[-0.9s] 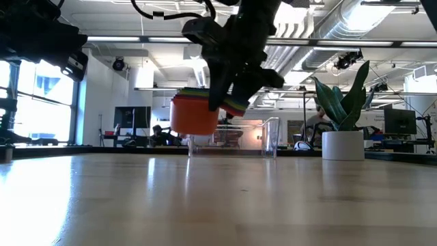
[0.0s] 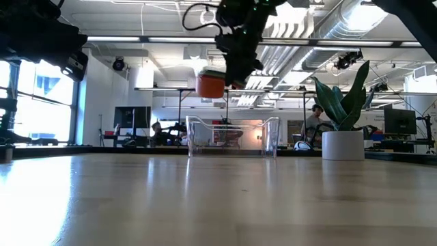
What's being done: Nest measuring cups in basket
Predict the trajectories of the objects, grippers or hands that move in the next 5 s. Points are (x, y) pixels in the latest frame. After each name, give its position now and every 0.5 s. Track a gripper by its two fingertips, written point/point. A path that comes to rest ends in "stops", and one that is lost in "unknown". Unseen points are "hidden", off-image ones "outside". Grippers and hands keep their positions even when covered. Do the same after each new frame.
stack of colorful measuring cups: (214, 83) (227, 110) (232, 134) (236, 140) stops
robot's right gripper: (227, 86)/(231, 88) (242, 112)/(245, 113) (250, 136)/(252, 136) (253, 141)/(255, 141) (252, 140)/(255, 141) (251, 130)/(254, 132) (235, 74)/(240, 83) (263, 36)/(264, 52) (321, 40)/(315, 58) (345, 50)/(333, 67) (351, 52)/(337, 69)

